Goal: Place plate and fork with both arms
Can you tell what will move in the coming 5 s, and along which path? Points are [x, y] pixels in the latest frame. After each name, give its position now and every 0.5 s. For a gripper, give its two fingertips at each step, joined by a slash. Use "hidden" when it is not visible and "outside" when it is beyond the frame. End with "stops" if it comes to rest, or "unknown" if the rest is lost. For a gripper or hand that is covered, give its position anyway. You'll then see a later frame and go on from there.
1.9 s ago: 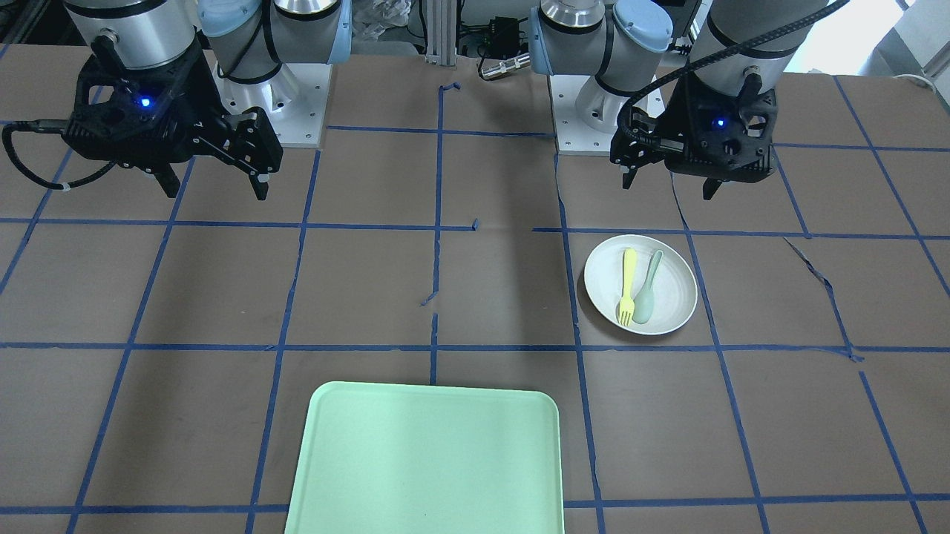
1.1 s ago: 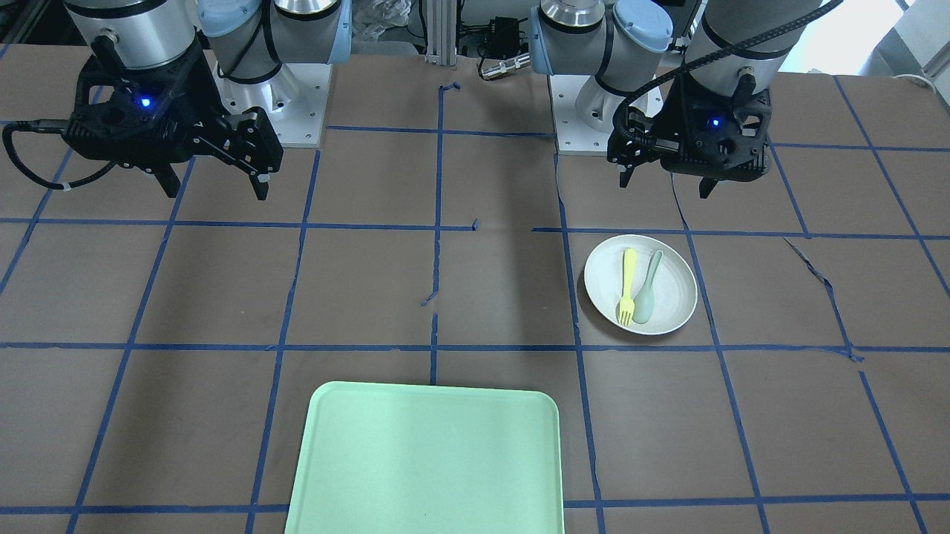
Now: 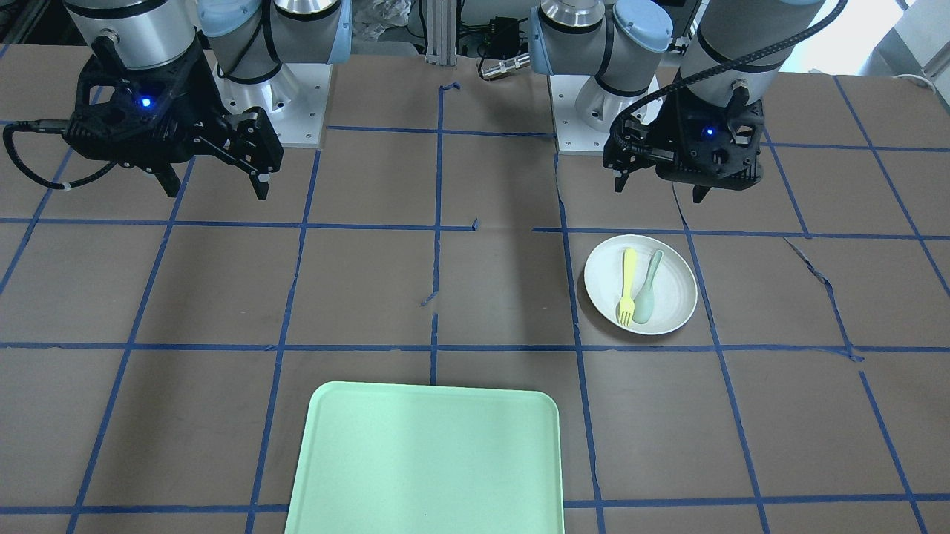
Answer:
robot's left gripper: [690, 199]/[620, 189] [689, 201]/[618, 193] [682, 199]/[613, 195] [708, 217]/[641, 212] [738, 265]/[679, 245] [738, 294]/[692, 267] [711, 313]/[675, 285] [698, 315]/[668, 289] [691, 315]/[668, 296] [690, 308]/[689, 307] [688, 313]/[686, 312]

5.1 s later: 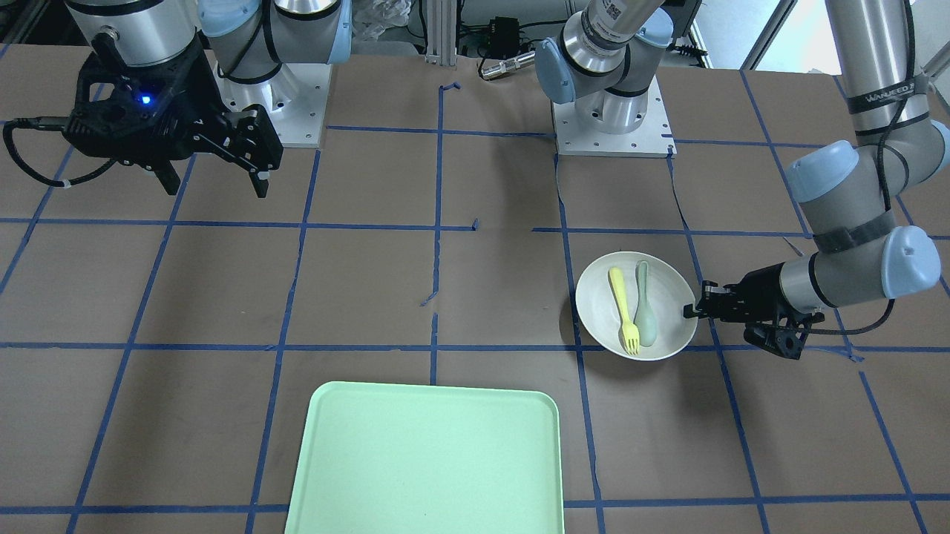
white plate: [635, 306] [589, 362] [542, 419] [495, 458] [457, 467] [443, 462] [432, 458] stops
yellow fork: [623, 310] [577, 367] [531, 423] [484, 464] [446, 475] [433, 468] [423, 463] stops
pale green spoon: [644, 306] [599, 359] [554, 413] [508, 452] [471, 465] [457, 458] [447, 452] stops
robot's left gripper: [686, 314]/[684, 314] [697, 345]/[695, 345] [635, 407]/[633, 407] [558, 468]/[555, 468] [518, 472]/[515, 472] [496, 462]/[494, 462] [526, 449]/[484, 440] [641, 404]/[579, 397] [703, 295]/[632, 290] [682, 248]/[611, 249] [675, 235]/[607, 236]
robot's right gripper: [260, 192]/[178, 190] [260, 192]/[179, 190] [260, 192]/[179, 190] [260, 192]/[178, 189] [260, 192]/[178, 189] [260, 193]/[178, 190] [261, 221]/[178, 218] [302, 345]/[225, 344] [379, 422]/[311, 427] [431, 429]/[370, 437] [444, 428]/[394, 436]

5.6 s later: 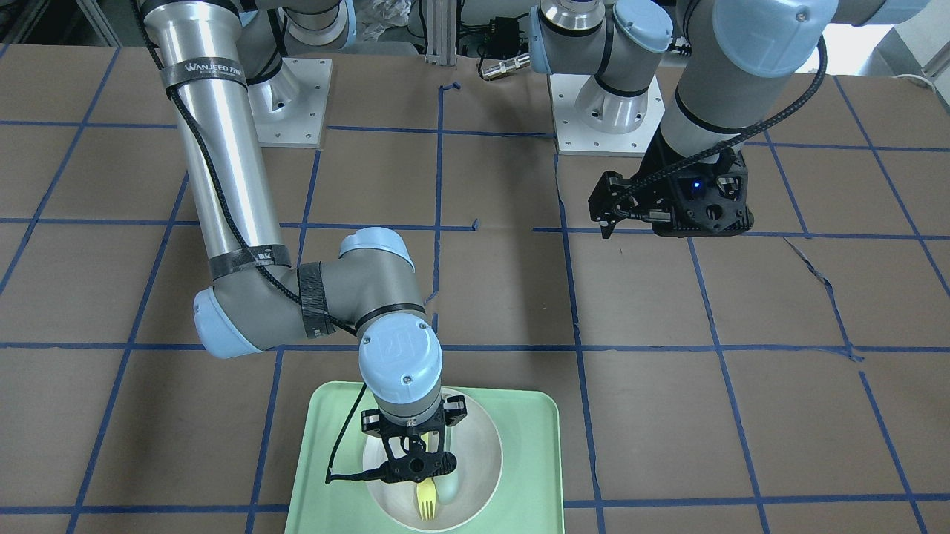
yellow fork: [423, 463] [424, 463] [424, 463] [403, 465] [374, 468] [344, 471] [336, 469] stops
robot's left gripper: [674, 233]/[606, 235] [673, 234]/[606, 236] [672, 235]/[605, 237] [673, 237]/[607, 239] [674, 245]/[607, 247] [673, 254]/[607, 257] [674, 250]/[609, 253] [673, 239]/[607, 242] [673, 223]/[607, 225] stops
robot's right gripper: [433, 426]/[402, 430] [431, 425]/[405, 428] [427, 425]/[411, 428] [422, 425]/[407, 427] [369, 430]/[353, 430] [355, 430]/[340, 430] [356, 426]/[337, 425] [357, 413]/[317, 412] [338, 329]/[292, 328] [327, 227]/[268, 227] [328, 184]/[249, 183]

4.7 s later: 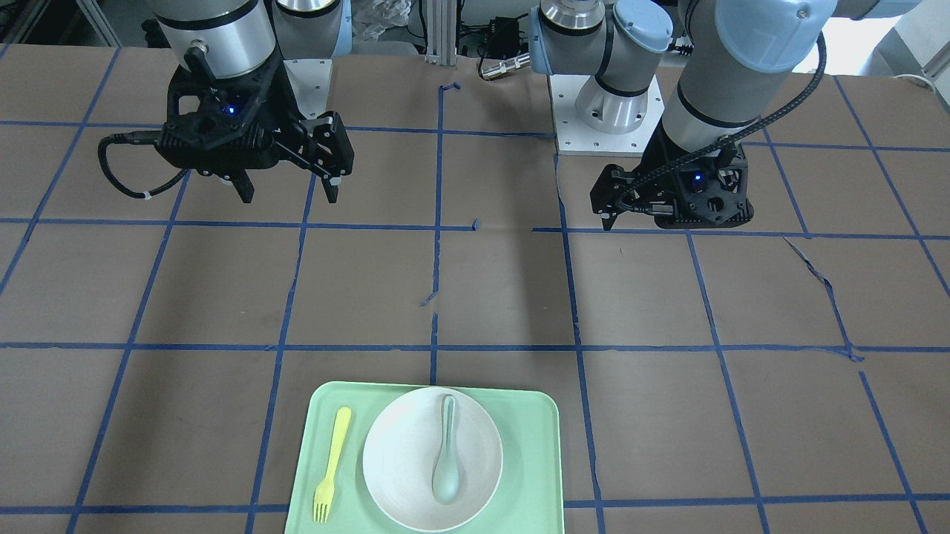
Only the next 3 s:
robot's right gripper: [328, 200]/[257, 200] [322, 174]/[243, 172] [310, 173]/[230, 168] [295, 177]/[215, 169] [252, 189]/[174, 175] [263, 192]/[185, 182] [273, 193]/[194, 184]

